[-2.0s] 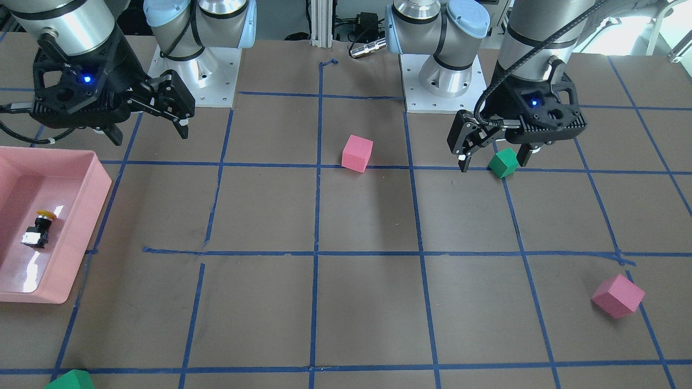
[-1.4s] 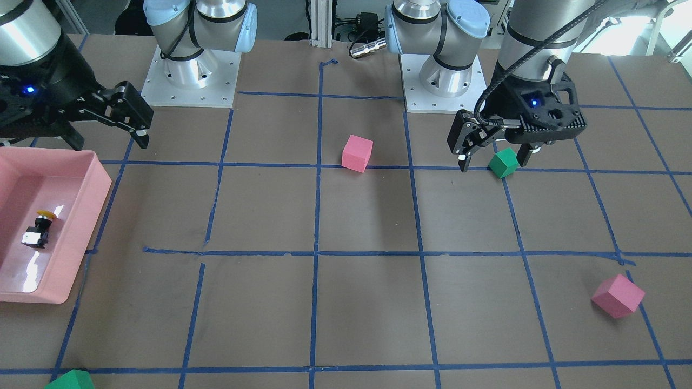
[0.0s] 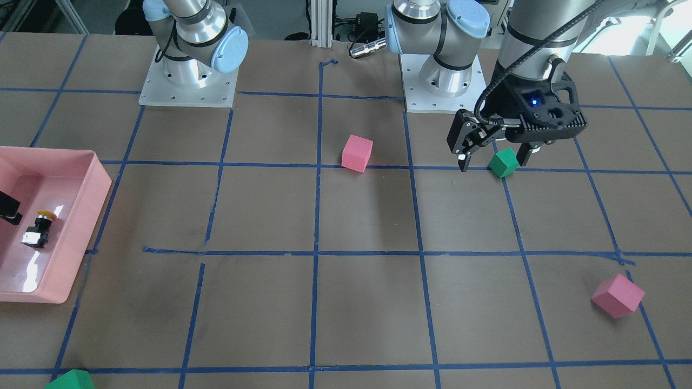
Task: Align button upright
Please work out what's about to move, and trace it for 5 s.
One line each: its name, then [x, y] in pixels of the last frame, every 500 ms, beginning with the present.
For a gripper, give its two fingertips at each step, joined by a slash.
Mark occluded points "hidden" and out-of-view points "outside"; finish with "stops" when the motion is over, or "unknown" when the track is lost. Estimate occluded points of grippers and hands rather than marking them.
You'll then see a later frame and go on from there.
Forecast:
black push button with yellow cap: [38, 229] [38, 229] [38, 229] [38, 229] [38, 229] [38, 229] [38, 229] [39, 229] [29, 223] [12, 213] [24, 209]
robot's right gripper: [23, 221]/outside [47, 229]/[4, 226] [51, 236]/[9, 234] [54, 237]/[14, 235] [56, 237]/[15, 235] [60, 235]/[20, 234] [61, 235]/[21, 234] [59, 235]/[30, 234] [48, 235]/[30, 234] [24, 223]/[5, 222] [40, 218]/[19, 220]

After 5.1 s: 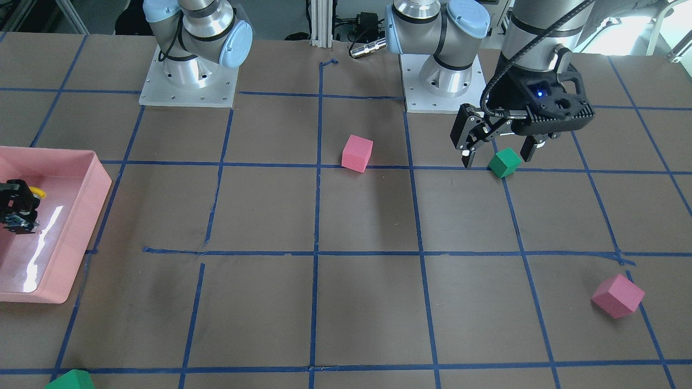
black push button with yellow cap: [27, 209] hidden hidden hidden hidden hidden hidden hidden hidden [329, 246] [329, 246]
robot's left gripper: [521, 158]/[467, 165] [521, 158]/[467, 165] [521, 158]/[467, 164] [521, 158]/[467, 164] [519, 160]/[466, 167] [517, 159]/[464, 166] [516, 158]/[463, 165] [513, 159]/[461, 165] [509, 158]/[457, 163] [502, 158]/[452, 166] [462, 180]/[413, 184]
robot's right gripper: [51, 220]/[29, 221] [178, 226]/[157, 226] [289, 233]/[270, 233] [335, 248]/[317, 248] [341, 249]/[324, 250] [339, 245]/[322, 247] [338, 245]/[322, 246] [339, 245]/[321, 246] [347, 240]/[310, 244] [302, 222]/[257, 224] [204, 167]/[151, 169]

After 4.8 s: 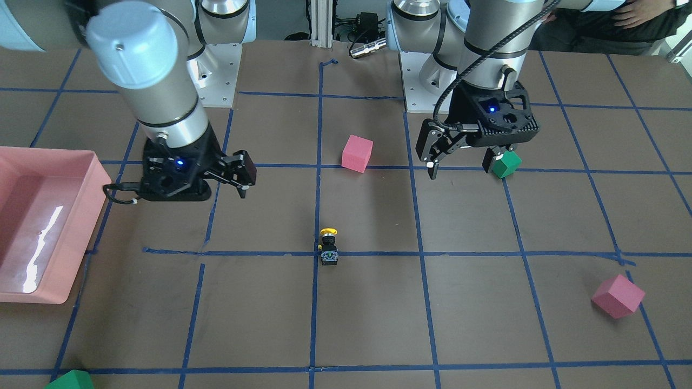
robot's left gripper: [484, 168]/[434, 175] [438, 194]/[391, 195] [410, 200]/[366, 201] [382, 203]/[342, 204] [365, 210]/[328, 215] [354, 224]/[319, 227] [351, 229]/[320, 231] [344, 232]/[328, 233] [343, 232]/[327, 233] [339, 237]/[322, 239] [338, 245]/[321, 249]
robot's right gripper: [247, 194]/[197, 195] [184, 145]/[127, 146] stops

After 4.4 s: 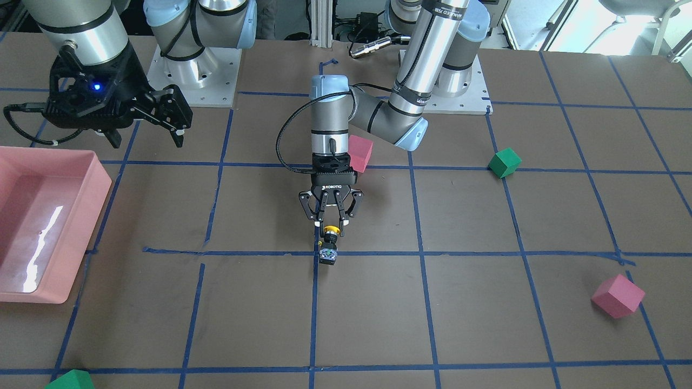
robot's left gripper: [340, 234]/[324, 236] [338, 245]/[321, 248] [340, 233]/[324, 240] [326, 220]/[318, 233] [315, 225]/[316, 242] [306, 227]/[309, 244] [305, 227]/[308, 245] [309, 219]/[316, 257] [321, 225]/[331, 266] [358, 191]/[358, 234] [410, 166]/[377, 194]

